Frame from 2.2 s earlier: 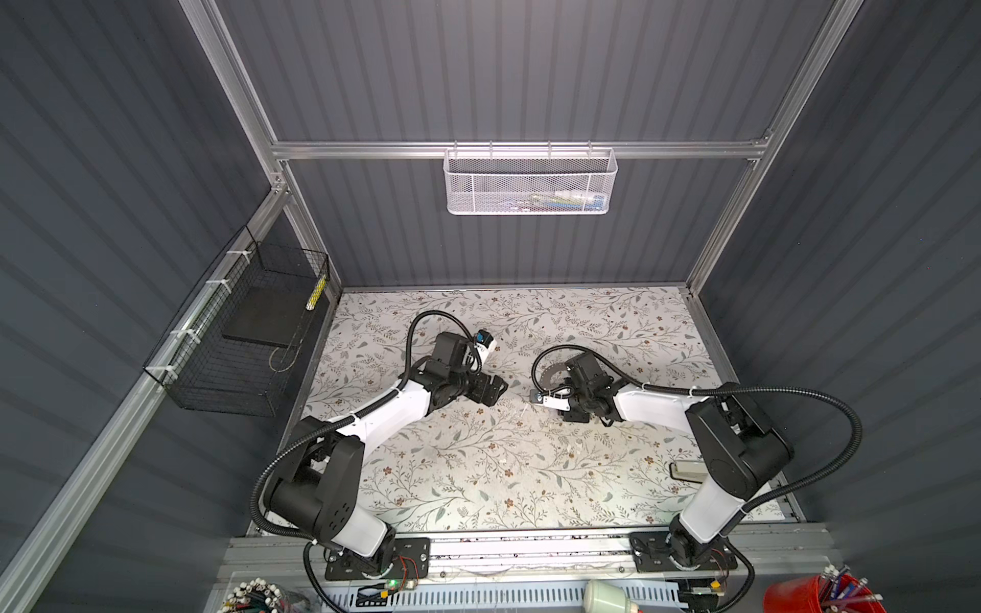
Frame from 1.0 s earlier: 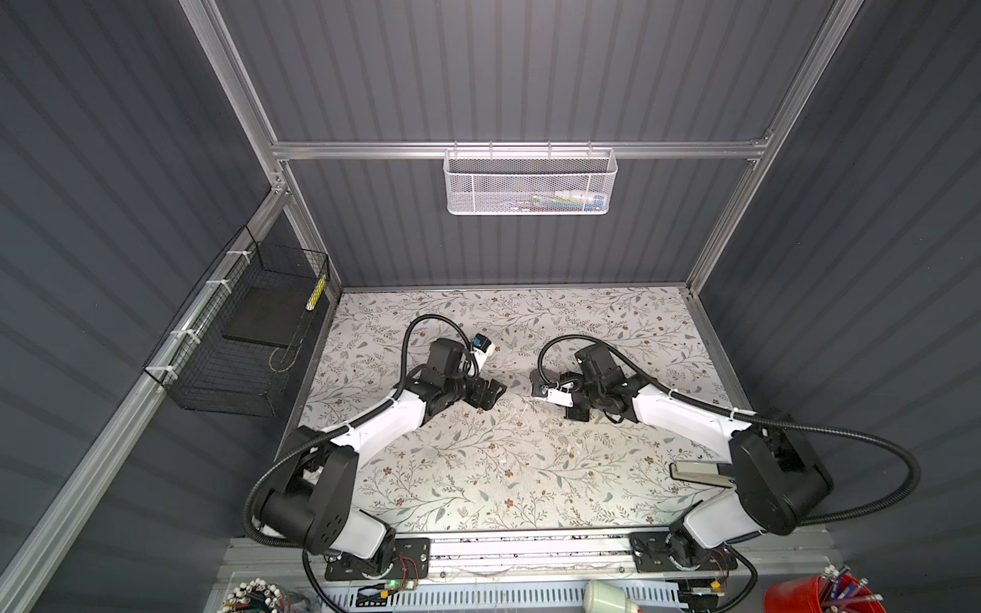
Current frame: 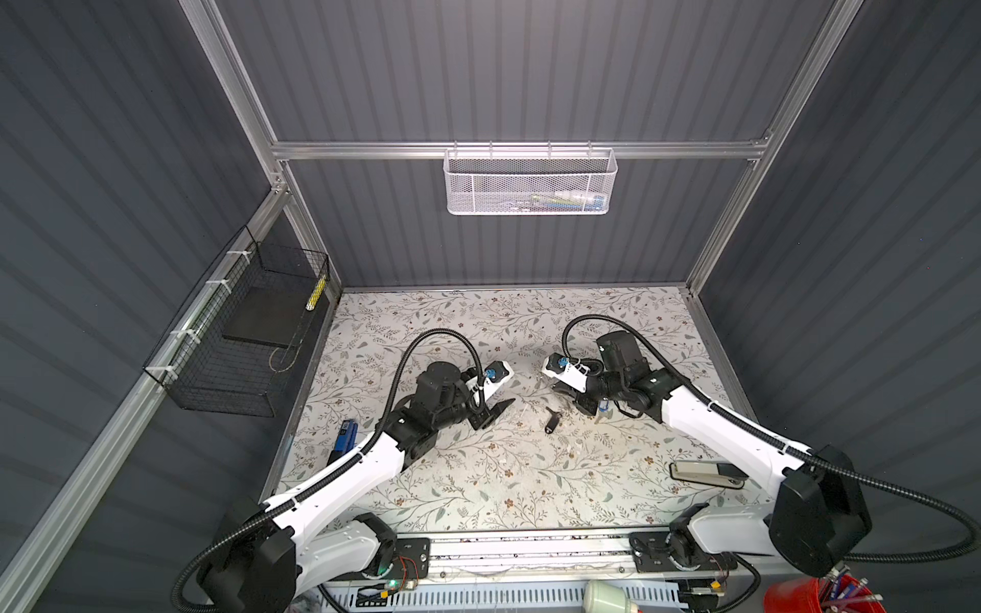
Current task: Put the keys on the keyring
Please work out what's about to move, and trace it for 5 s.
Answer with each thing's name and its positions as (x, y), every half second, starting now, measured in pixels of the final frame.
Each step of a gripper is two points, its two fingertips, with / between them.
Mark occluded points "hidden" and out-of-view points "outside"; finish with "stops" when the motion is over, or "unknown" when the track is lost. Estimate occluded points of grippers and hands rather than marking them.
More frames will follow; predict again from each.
metal keyring plate: (564, 403) (590, 408) (566, 403) (556, 402) (553, 401) (548, 398) stops
robot's left gripper: (496, 375)/(512, 398) (477, 366)/(497, 385) stops
robot's right gripper: (555, 388)/(555, 388) (575, 386)/(575, 386) (540, 411)/(540, 410) (532, 424)/(532, 418) (537, 421)/(536, 410) (543, 426)/(541, 415) (537, 418)/(534, 409) (537, 423)/(535, 414) (537, 424)/(535, 415) (535, 417)/(534, 415) (533, 415)/(533, 415)

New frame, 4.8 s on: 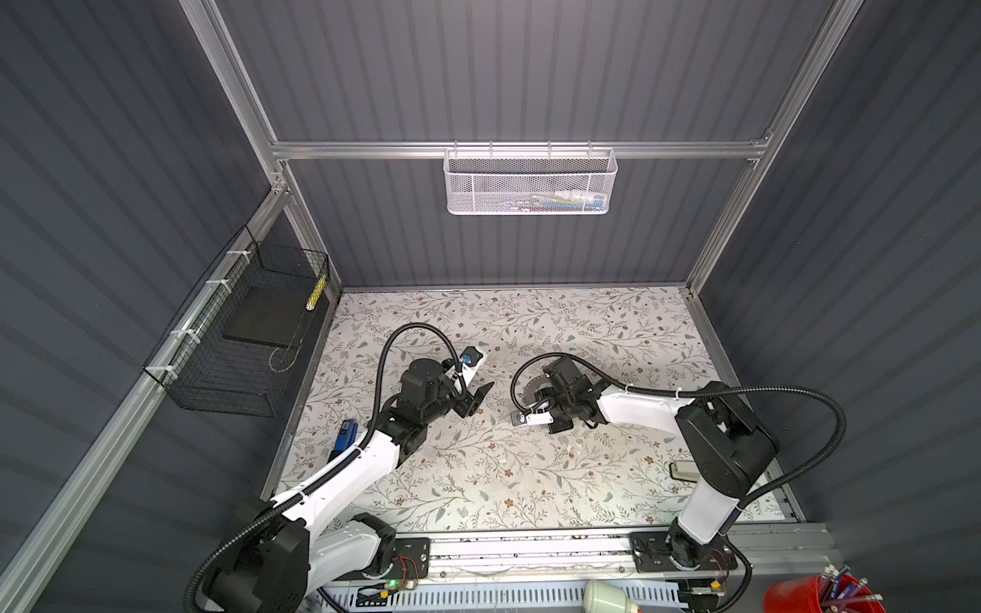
metal keyring plate: (541, 395) (541, 395) (541, 395) (541, 395) (541, 395) (541, 395) (542, 404) (521, 412) (512, 426) (513, 423) (525, 427)
black-headed key: hidden hidden hidden hidden hidden hidden (541, 425) (506, 446) (505, 463) (503, 446) (532, 468)
robot's left gripper: (471, 364)/(491, 383) (471, 364)/(491, 383) (469, 362)/(490, 381) (469, 362)/(490, 381) (469, 362)/(490, 381) (469, 362)/(490, 381) (475, 363)/(494, 382) (496, 376)/(505, 394) (507, 392)/(511, 406) (512, 398)/(515, 411) (519, 405)/(520, 410)
robot's right gripper: (534, 416)/(534, 415) (530, 413)/(530, 409) (535, 421)/(534, 409) (535, 417)/(534, 407) (532, 415)/(532, 408) (530, 407)/(530, 406) (526, 397)/(526, 397) (523, 399)/(524, 398) (521, 404)/(521, 404) stops

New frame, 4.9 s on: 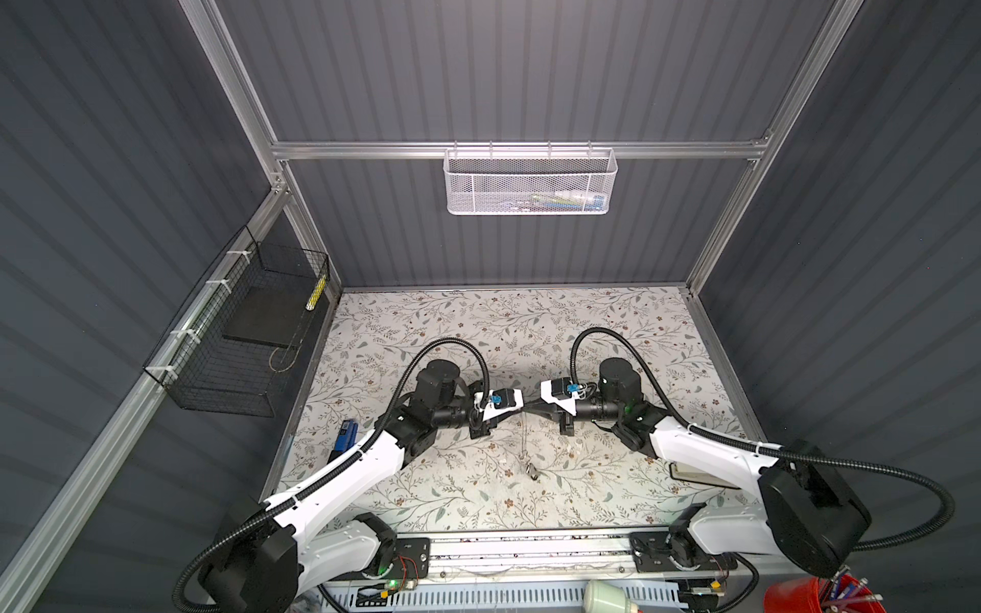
metal keyring plate: (524, 428) (527, 423) (531, 421) (542, 426) (536, 419) (535, 420) (536, 423) stops
black-headed key: (532, 470) (531, 456) (534, 445) (551, 458) (535, 462) (540, 466) stops
robot's left gripper: (518, 403)/(520, 411) (521, 408)/(521, 408) (527, 404)/(527, 404) (535, 404)/(535, 404) (537, 404)/(537, 404) (537, 405)/(537, 405) (534, 396)/(535, 411) (533, 398)/(533, 413) (543, 409)/(543, 422) (542, 409)/(542, 413) (547, 413)/(547, 413)
robot's right gripper: (522, 409)/(522, 409) (529, 416)/(530, 399) (543, 419)/(546, 402) (542, 413)/(545, 401) (540, 413)/(541, 404) (538, 408)/(538, 407) (539, 410)/(539, 410) (543, 416)/(543, 416) (545, 418)/(545, 418) (545, 417)/(545, 417) (550, 416)/(552, 401)

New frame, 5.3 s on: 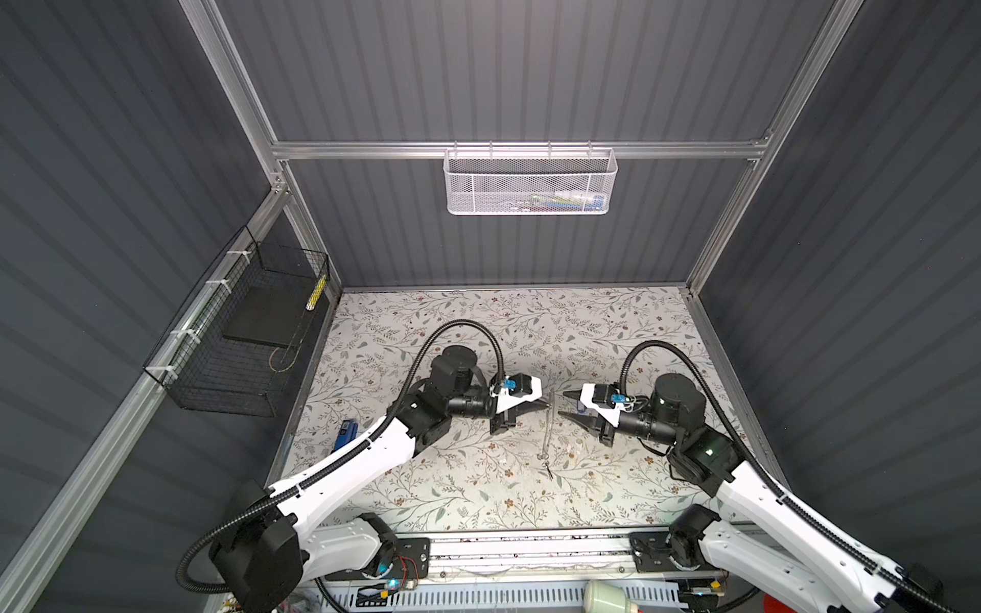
black-headed key: (549, 469) (531, 445) (526, 454) (528, 452) (530, 449) (535, 451) (540, 442) stops
robot's left gripper: (545, 405)/(545, 405) (550, 388)/(550, 388) (551, 389)/(551, 389) (551, 392)/(551, 392) (551, 394)/(551, 395) (543, 381)/(545, 401) (541, 393)/(541, 410) (544, 392)/(545, 405) (546, 396)/(546, 403) (547, 402)/(547, 402) (544, 409)/(544, 409)

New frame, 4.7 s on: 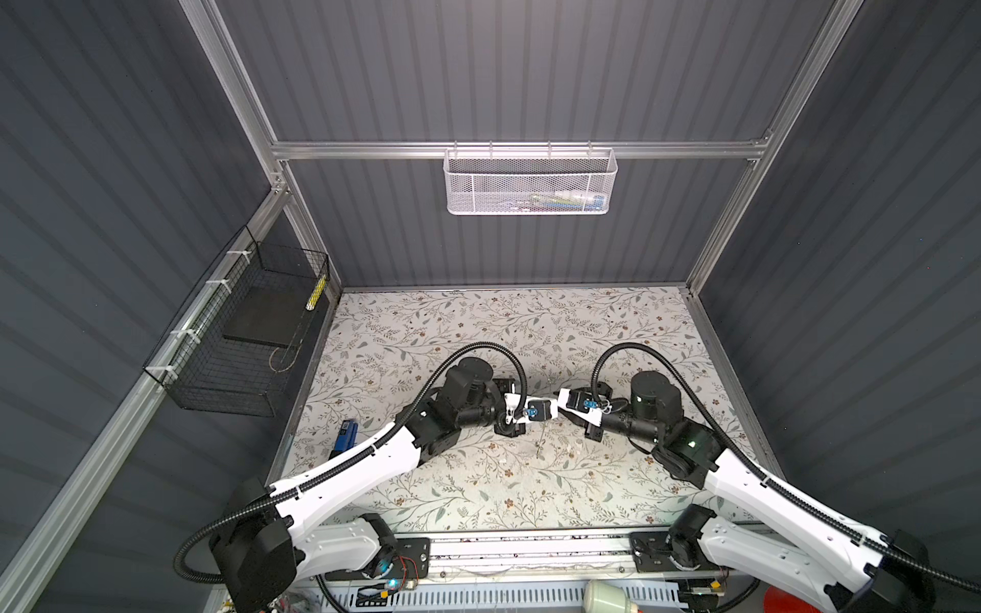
metal keyring plate: (546, 415) (547, 418) (543, 418) (530, 417) (520, 411) stops
black-headed key: (543, 443) (546, 454) (548, 463) (540, 452) (522, 444) (510, 452) (516, 457) (525, 450) (524, 447) (517, 453) (513, 452)
robot's left gripper: (546, 402)/(546, 402) (546, 409)/(546, 409) (546, 406)/(546, 406) (525, 394)/(525, 394) stops
robot's right gripper: (551, 406)/(555, 394) (576, 398)/(588, 379) (571, 393)/(583, 379) (575, 387)/(589, 385) (580, 408)/(598, 410) (567, 404)/(585, 405) (564, 403)/(581, 401) (549, 419)/(561, 415) (569, 401)/(582, 399) (576, 406)/(587, 406) (579, 404)/(587, 404)

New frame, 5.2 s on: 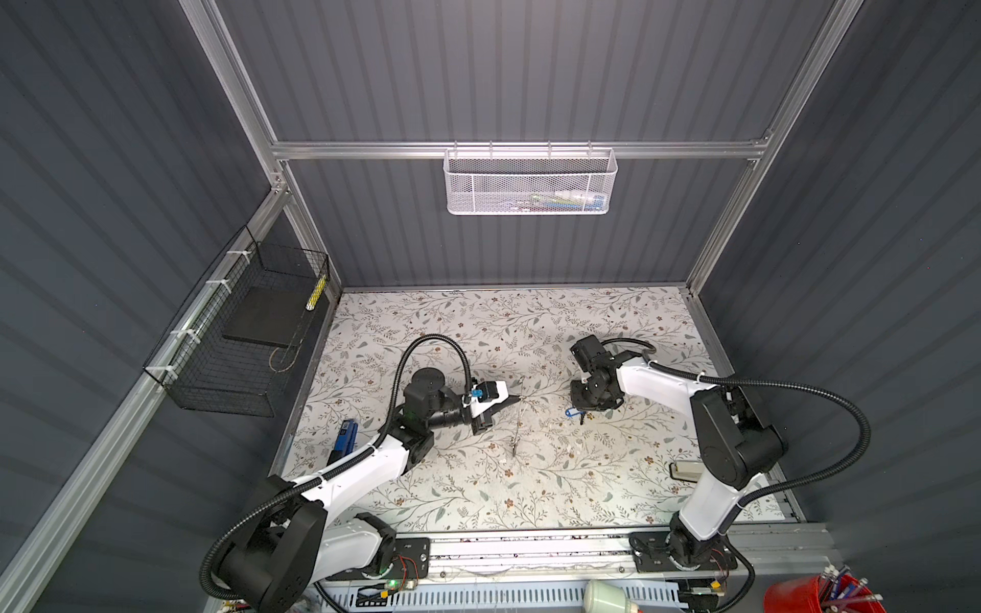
metal keyring plate: (517, 412) (521, 414) (522, 413) (523, 412) (526, 412) (534, 417) (535, 421) (535, 424) (536, 425) (535, 423) (543, 417)
black-headed key: (513, 449) (523, 451) (519, 449) (516, 448) (517, 449) (530, 454) (529, 455) (532, 464) (541, 460) stops
blue-headed key: (572, 412) (572, 412) (564, 414) (556, 417) (550, 419) stops
robot's left gripper: (519, 398)/(519, 398) (519, 399)/(519, 399) (520, 401)/(520, 401) (521, 396)/(521, 396) (532, 401)/(532, 401) (533, 400)/(533, 400) (535, 405)/(535, 405) (534, 406)/(534, 406) (534, 407)/(534, 407) (534, 406)/(534, 406) (539, 392)/(539, 392)
robot's right gripper: (579, 405)/(587, 405) (581, 407)/(584, 407) (583, 402)/(583, 402) (560, 400)/(560, 400) (550, 414)/(550, 414) (548, 413)/(548, 413) (544, 411)/(544, 411) (544, 410)/(544, 410) (541, 408)/(541, 408) (540, 409)/(540, 409) (553, 415)/(555, 401)

